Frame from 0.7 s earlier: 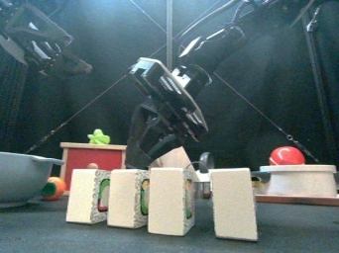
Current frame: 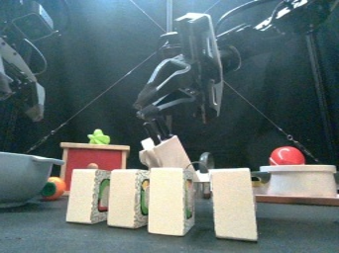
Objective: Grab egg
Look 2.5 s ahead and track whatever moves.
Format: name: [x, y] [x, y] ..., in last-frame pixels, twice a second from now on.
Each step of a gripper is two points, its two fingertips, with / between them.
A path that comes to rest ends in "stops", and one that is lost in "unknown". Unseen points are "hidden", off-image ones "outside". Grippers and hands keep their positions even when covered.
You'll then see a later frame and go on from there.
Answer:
left gripper: [41, 121]/[31, 117] [15, 150]/[6, 145] [27, 158]/[15, 154] [34, 166]/[18, 162] [38, 170]/[21, 166] [38, 172]/[26, 169]
right gripper: [135, 107]/[138, 115] [150, 90]/[151, 99] [153, 72]/[151, 80] [157, 73]/[156, 82] stops

